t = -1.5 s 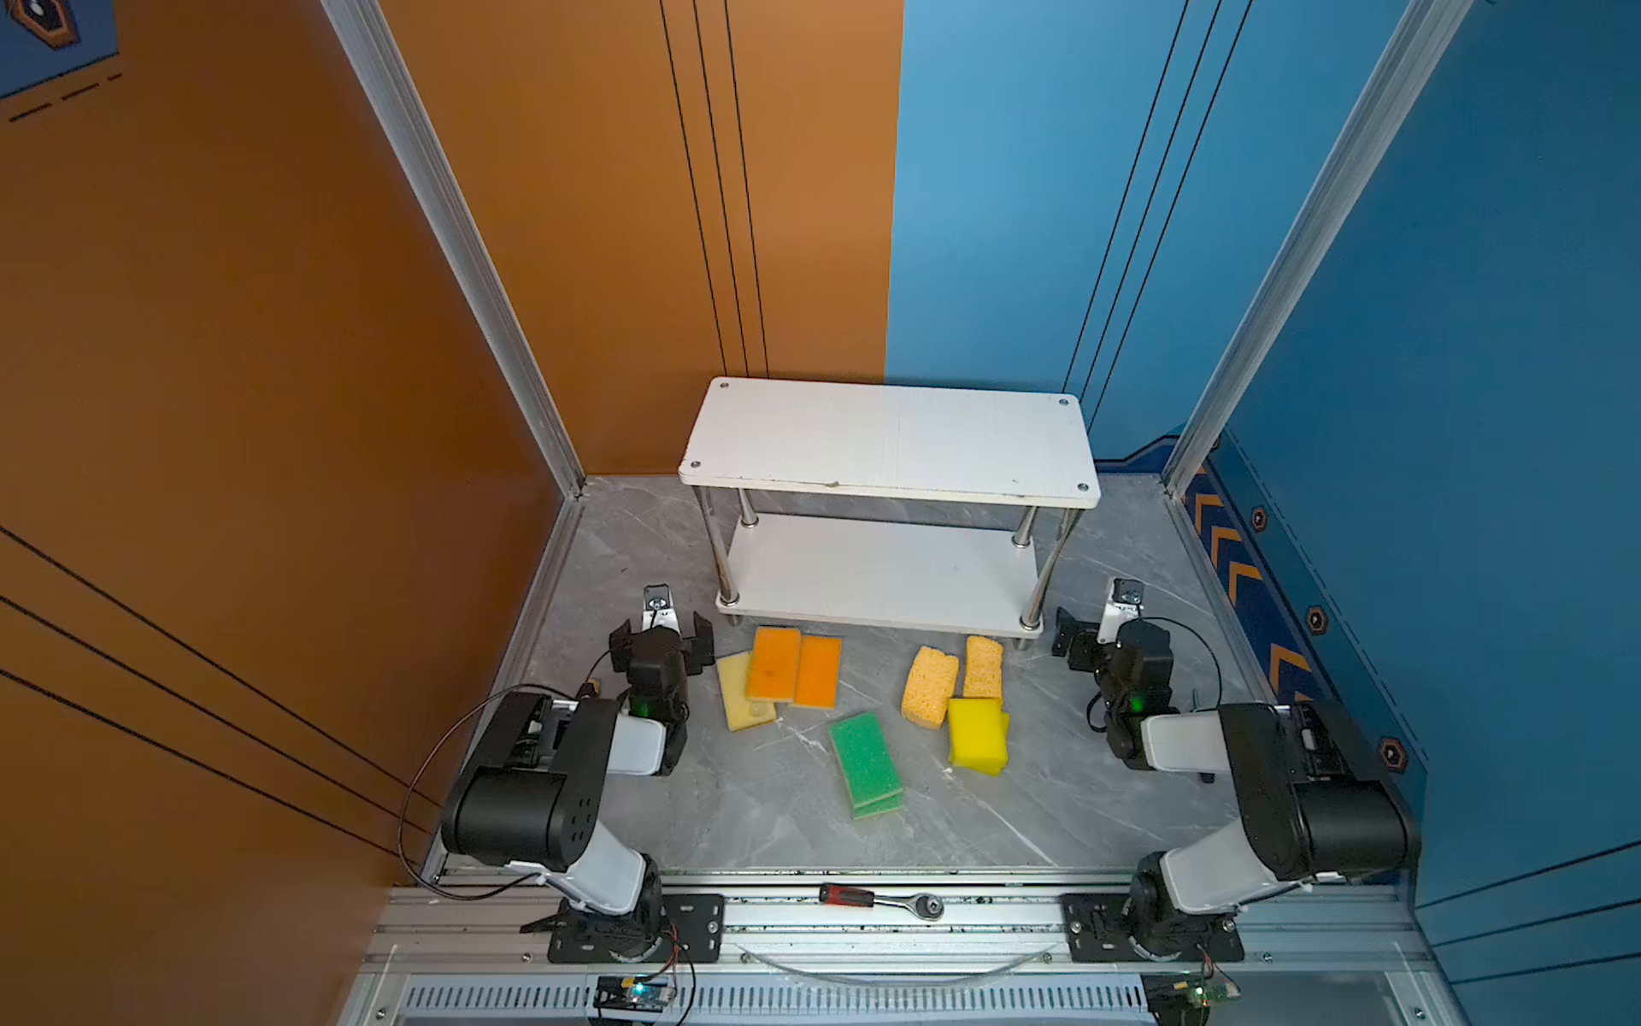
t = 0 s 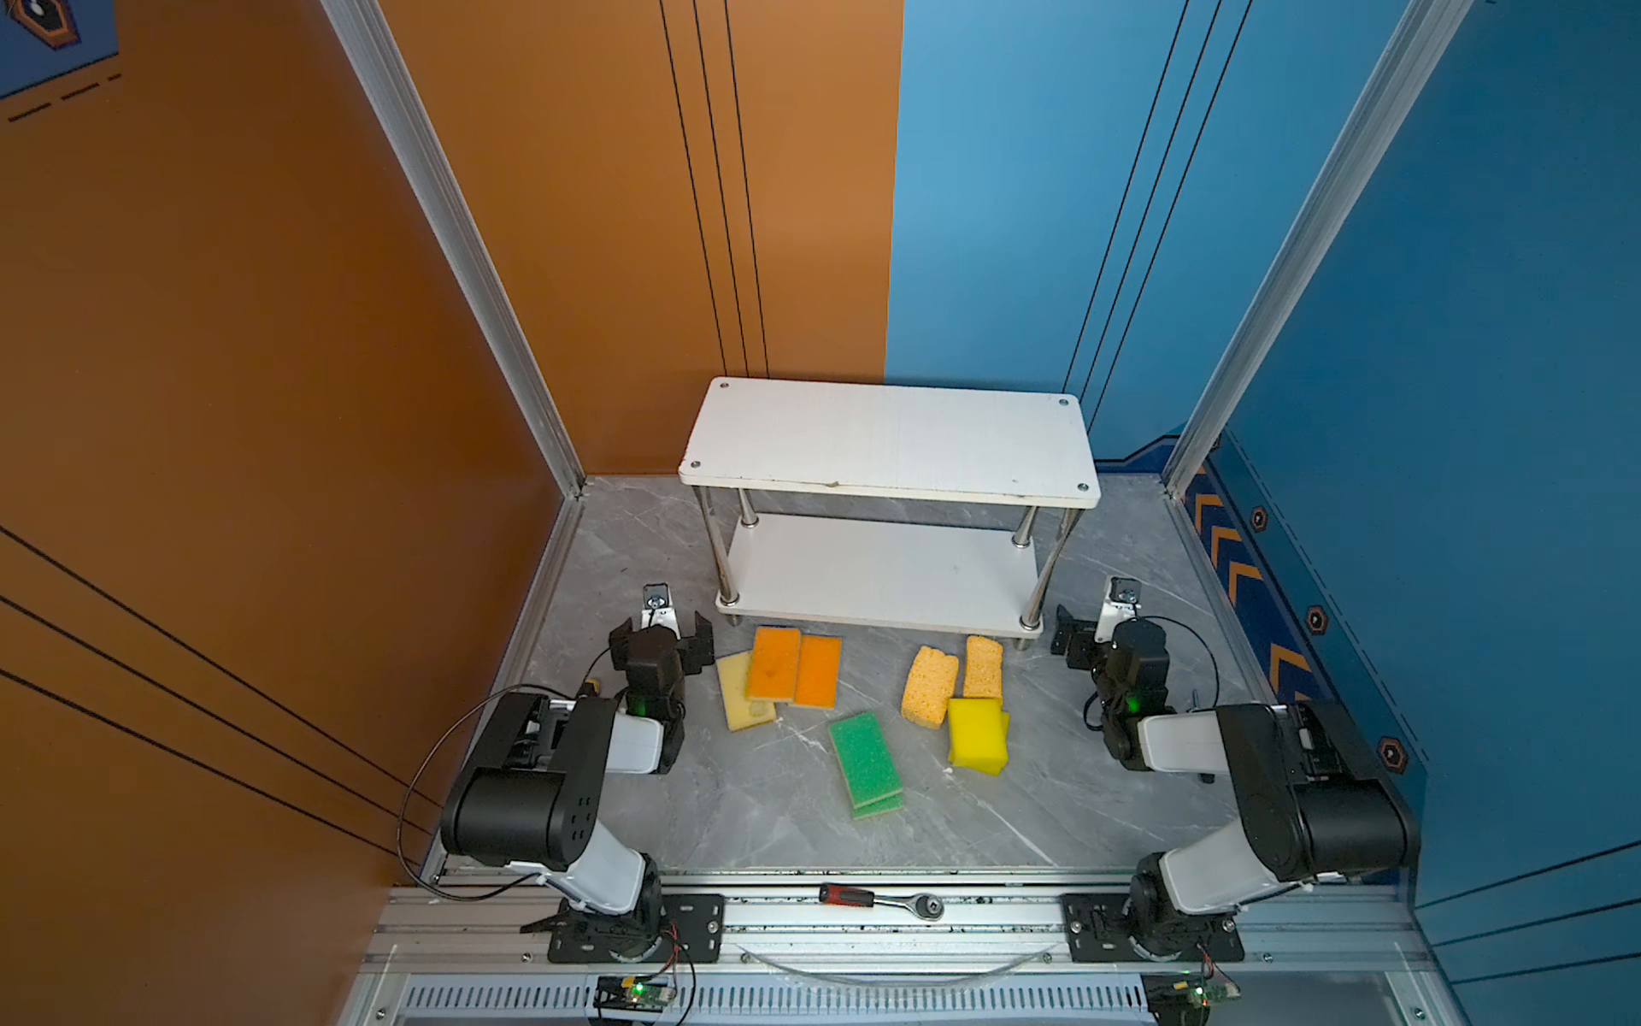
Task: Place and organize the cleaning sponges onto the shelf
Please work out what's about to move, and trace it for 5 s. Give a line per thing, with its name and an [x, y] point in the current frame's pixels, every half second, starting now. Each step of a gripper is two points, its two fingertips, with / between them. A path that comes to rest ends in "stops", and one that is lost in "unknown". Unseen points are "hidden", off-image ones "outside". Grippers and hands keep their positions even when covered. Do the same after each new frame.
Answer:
robot's left gripper: [634, 621]/[695, 616] [635, 611]/[699, 605] [638, 595]/[708, 589] [651, 634]/[717, 624] [677, 659]/[737, 649] [695, 671]/[753, 663] [696, 667]/[754, 660] [698, 671]/[756, 664] stops
robot's right gripper: [1063, 609]/[1127, 615] [1081, 602]/[1148, 613] [1096, 594]/[1166, 612] [1053, 648]/[1115, 667] [985, 709]/[1043, 712] [956, 737]/[1020, 730] [944, 733]/[1008, 726] [950, 740]/[1010, 733] [952, 743]/[1004, 736] [963, 736]/[999, 733] [989, 710]/[1026, 711]

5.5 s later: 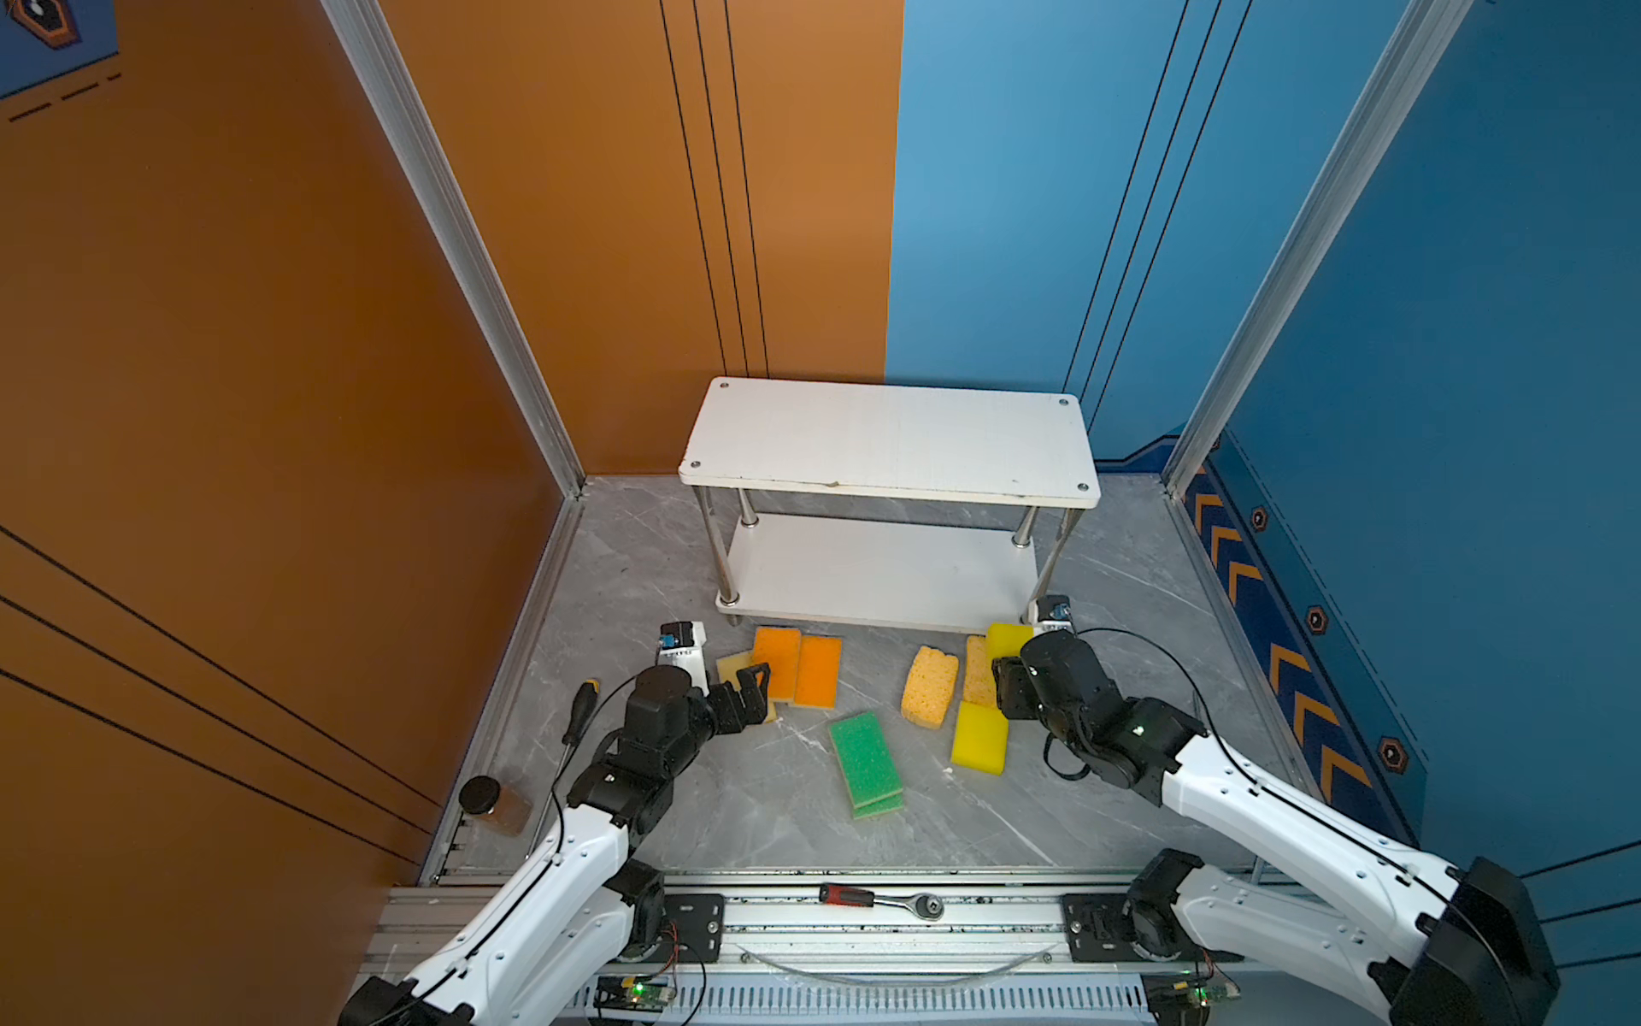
bright yellow sponge: [1013, 664] [984, 627] [972, 605] [980, 595] stops
robot's right gripper: [996, 665]/[1034, 665] [967, 630]/[1004, 629] [956, 611]/[992, 609] [964, 598]/[1000, 598] [967, 593]/[1005, 594] [967, 595]/[1003, 596] [967, 597]/[1005, 598] [963, 597]/[1008, 598] [957, 596]/[1007, 596] [959, 584]/[1016, 585] [964, 608]/[1033, 609]

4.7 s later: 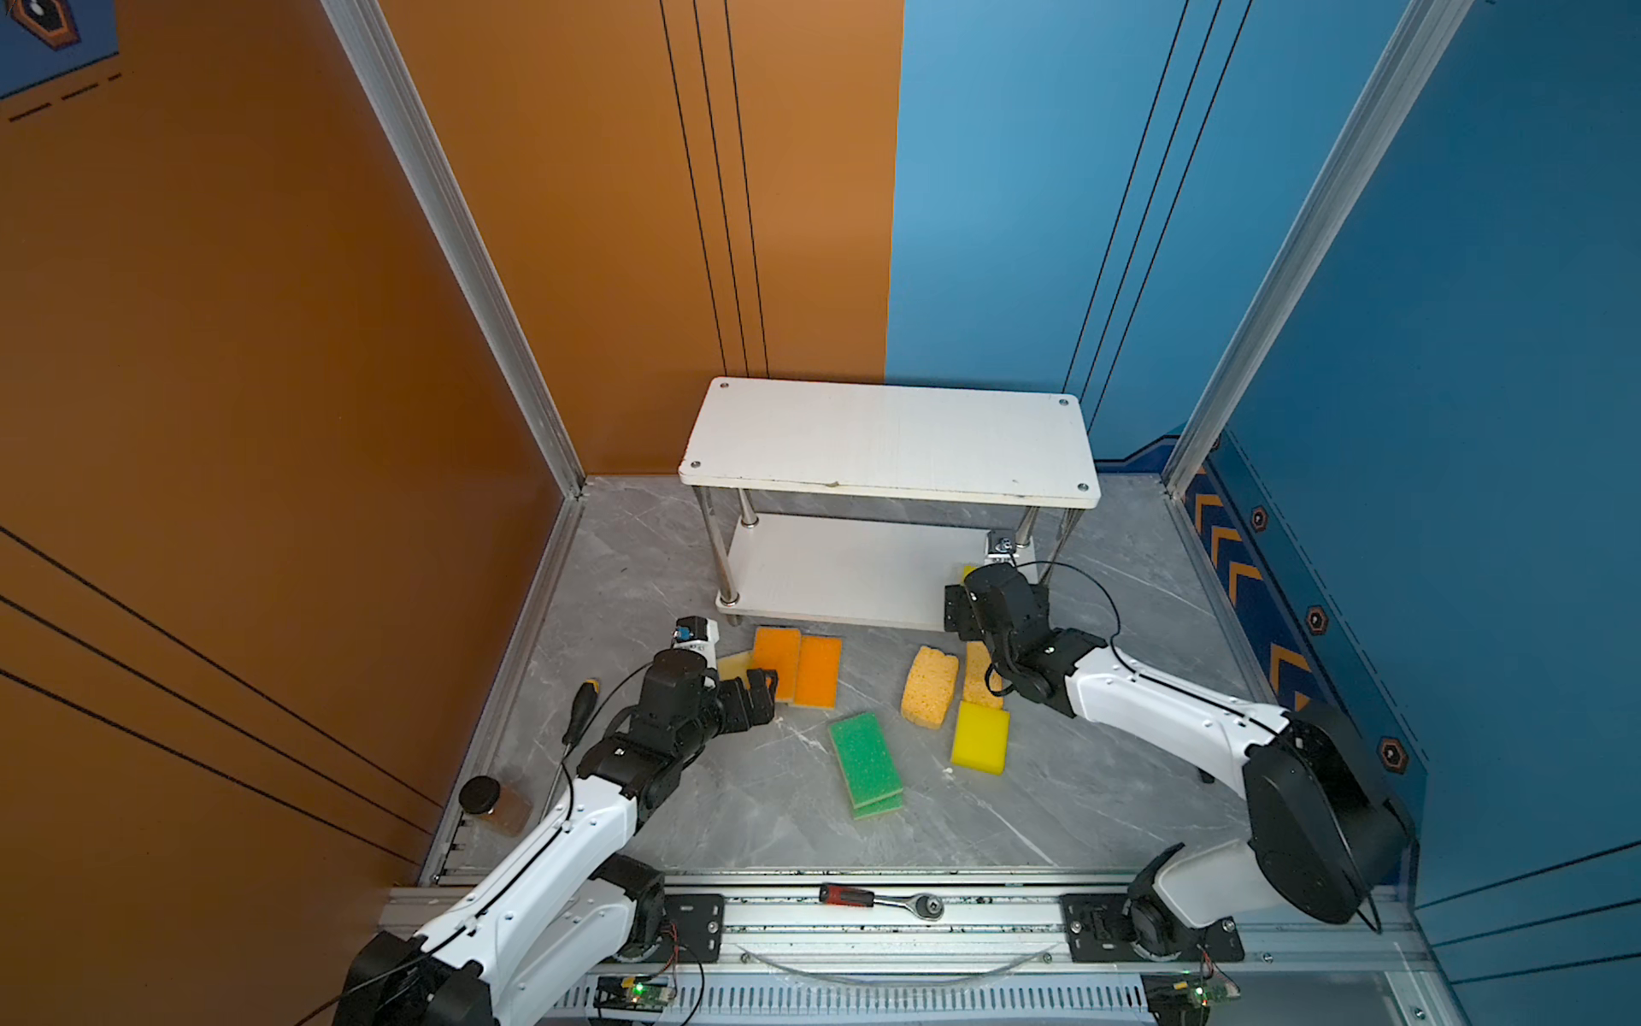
robot's right gripper: [955, 588]/[1017, 588] [977, 655]/[1046, 657] [1004, 718]/[1070, 729] [978, 753]/[1046, 755] [956, 738]/[1023, 741] [938, 738]/[1005, 740] [941, 743]/[1008, 744] [945, 743]/[1010, 745] [953, 745]/[1006, 748] [962, 746]/[1006, 749] [978, 735]/[1023, 740]

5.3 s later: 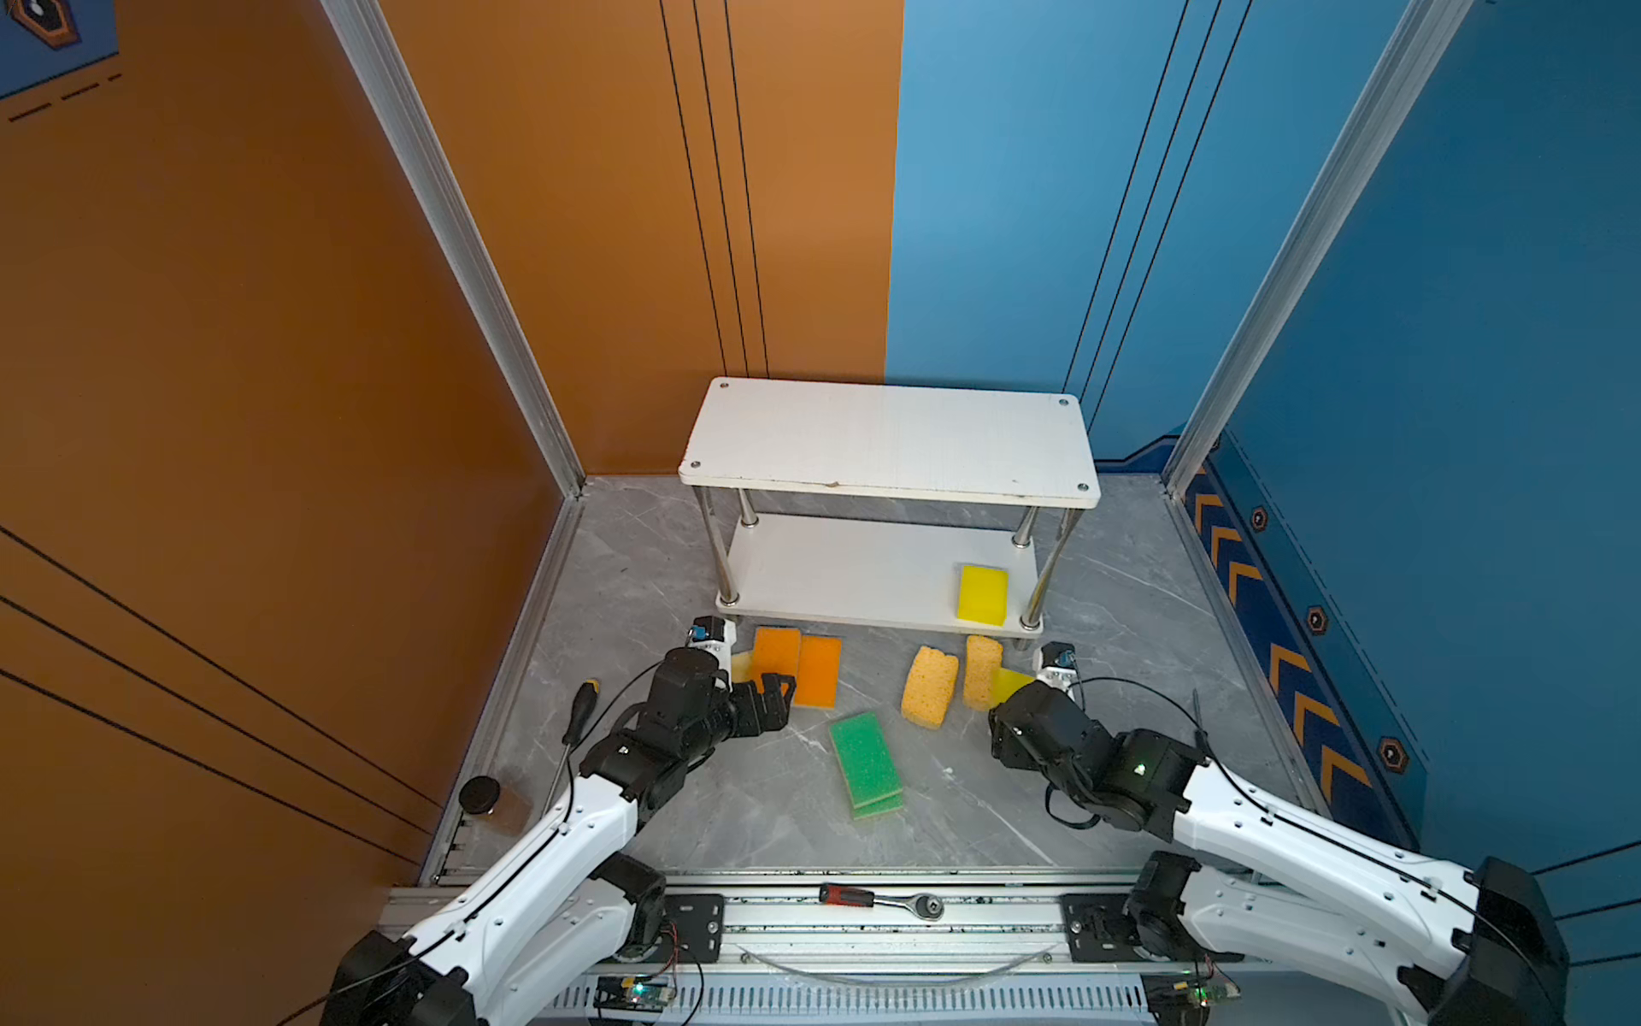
bright yellow sponge: [1018, 708] [987, 659] [944, 621] [923, 595] [918, 590] [920, 590] hidden hidden hidden hidden hidden
robot's right gripper: [994, 715]/[1040, 721] [966, 670]/[1013, 670] [922, 632]/[968, 630] [902, 600]/[946, 597] stops

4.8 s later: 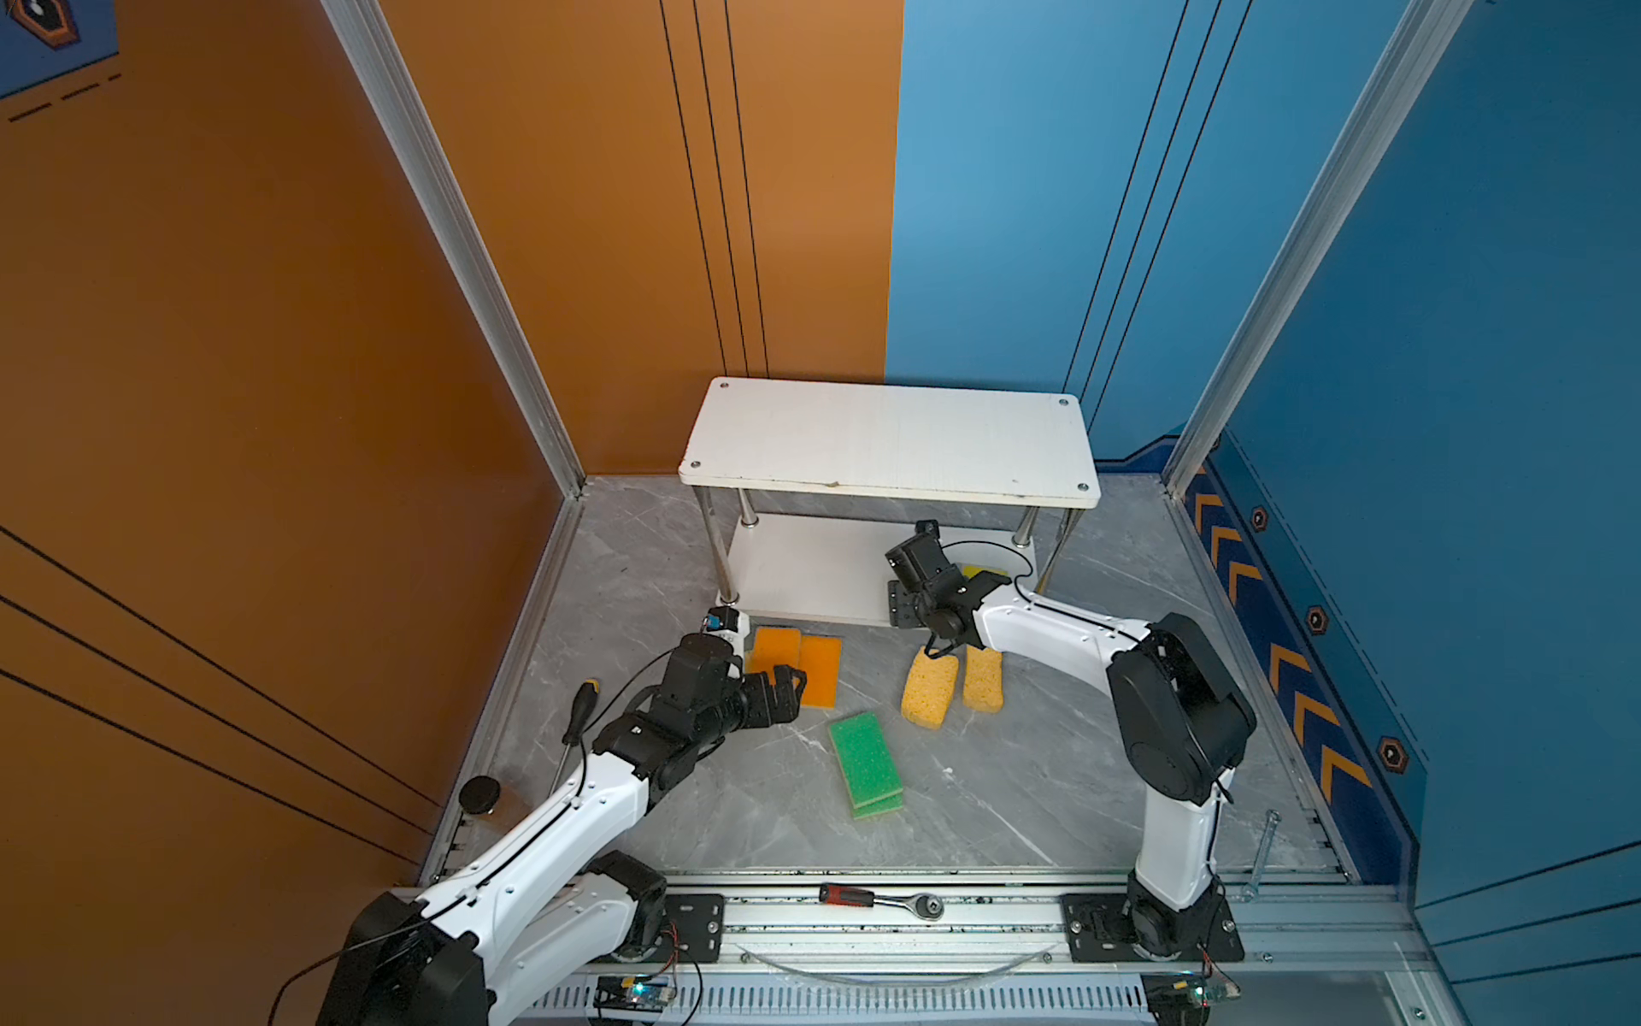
robot's right gripper: [900, 597]/[946, 594] [900, 597]/[948, 594] [899, 597]/[949, 595] [898, 597]/[950, 594] [896, 590]/[953, 586] [894, 617]/[952, 607] [905, 628]/[964, 617] [903, 628]/[963, 617] [918, 625]/[978, 617] stops

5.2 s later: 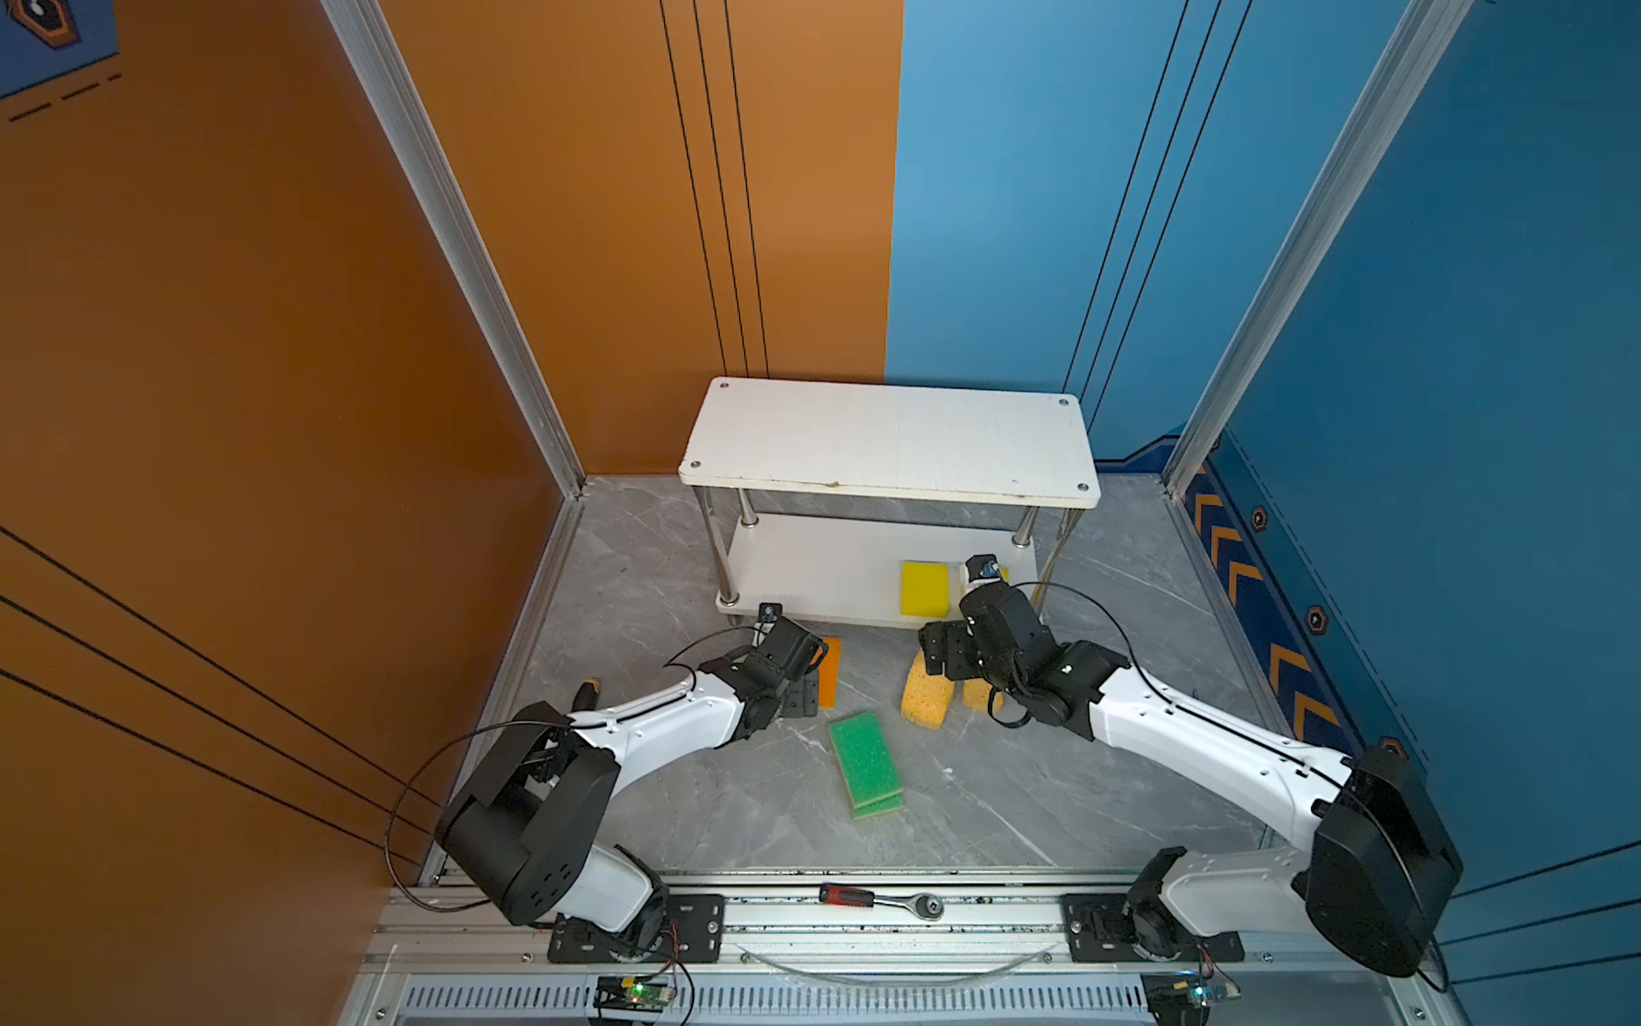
dark orange sponge: hidden hidden hidden hidden hidden hidden hidden [854, 595] [872, 587] [882, 580] [885, 577]
robot's left gripper: [743, 683]/[803, 686] [746, 684]/[801, 687] [752, 683]/[800, 686] [761, 685]/[801, 688] [762, 677]/[804, 681] [776, 655]/[821, 659] [800, 627]/[845, 632] [829, 610]/[872, 616] [844, 602]/[886, 609] [854, 592]/[896, 600] [852, 589]/[893, 597]
robot's right gripper: [923, 634]/[983, 628] [923, 634]/[983, 628] [924, 634]/[983, 629] [933, 630]/[992, 627] [934, 629]/[992, 627] [935, 632]/[994, 629] [943, 633]/[1002, 631] [958, 631]/[1018, 632] [971, 636]/[1031, 638] stops

